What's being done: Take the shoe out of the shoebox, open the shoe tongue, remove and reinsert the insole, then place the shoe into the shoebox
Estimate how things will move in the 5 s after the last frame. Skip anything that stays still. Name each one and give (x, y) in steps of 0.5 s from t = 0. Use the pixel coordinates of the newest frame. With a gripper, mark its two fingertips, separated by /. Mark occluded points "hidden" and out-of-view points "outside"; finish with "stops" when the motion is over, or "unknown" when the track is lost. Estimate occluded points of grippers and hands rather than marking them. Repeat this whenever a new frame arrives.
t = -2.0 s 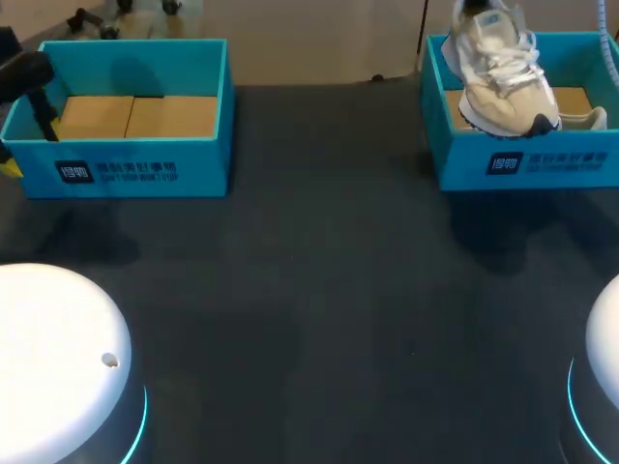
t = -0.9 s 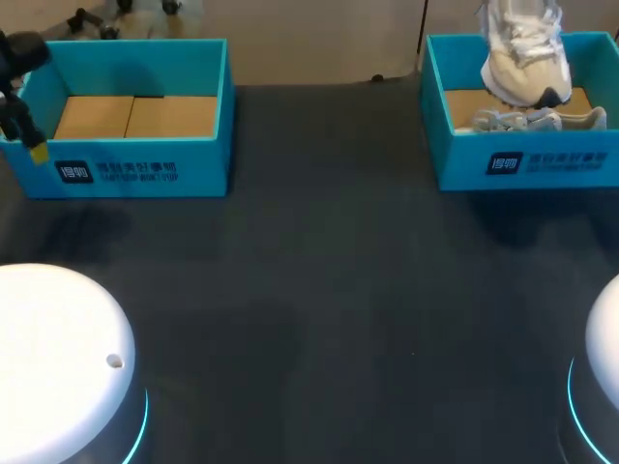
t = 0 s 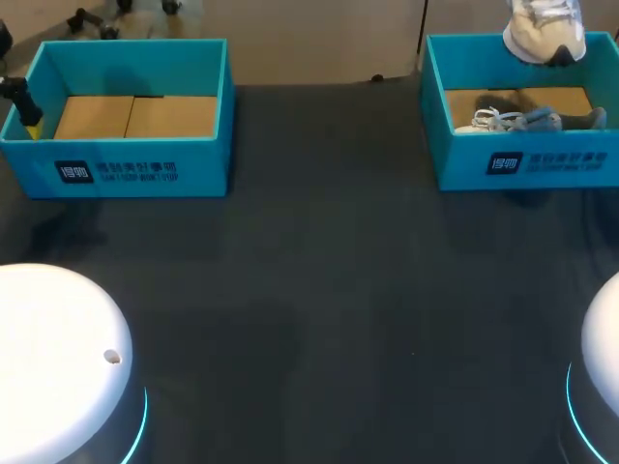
white sneaker: (543, 7) (556, 3) (554, 1) (542, 2) (531, 2) (526, 2) (518, 12) (515, 25) (515, 31) (517, 37) (525, 39)
robot's right gripper: outside outside outside outside outside outside (592, 21)/(600, 20) (588, 32)/(595, 32) (585, 40)/(592, 39) (591, 44)/(598, 43) (597, 47)/(604, 46)

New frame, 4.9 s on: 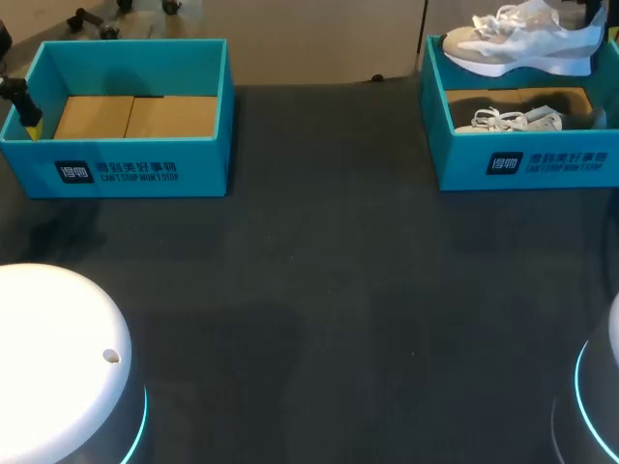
white sneaker: (524, 38) (530, 46) (528, 54) (526, 58) (526, 62) (522, 75) (518, 82) (516, 90) stops
robot's right gripper: (596, 44)/(603, 43) (600, 53)/(607, 52) (598, 58)/(605, 57) (597, 60)/(604, 60) (598, 61)/(605, 60) (592, 75)/(599, 74) (585, 85)/(592, 84) (580, 92)/(587, 91) (578, 99)/(585, 98) (576, 102)/(583, 101) (570, 96)/(590, 94)

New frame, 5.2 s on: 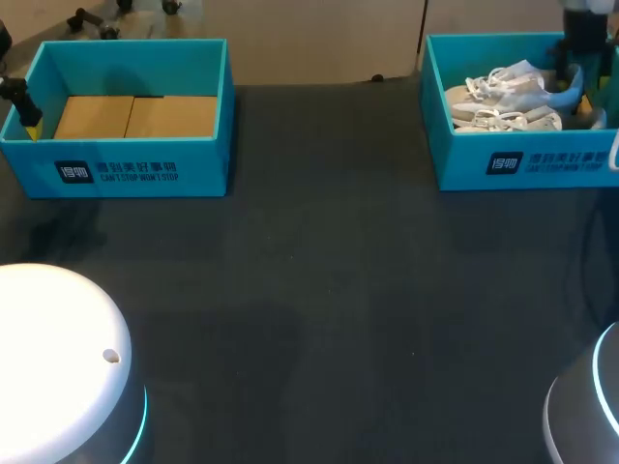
robot's right gripper: (567, 92)/(596, 89) (564, 64)/(608, 59) (566, 46)/(607, 36) (574, 52)/(615, 42) (563, 63)/(608, 55) (549, 79)/(597, 75) (548, 86)/(599, 84) stops

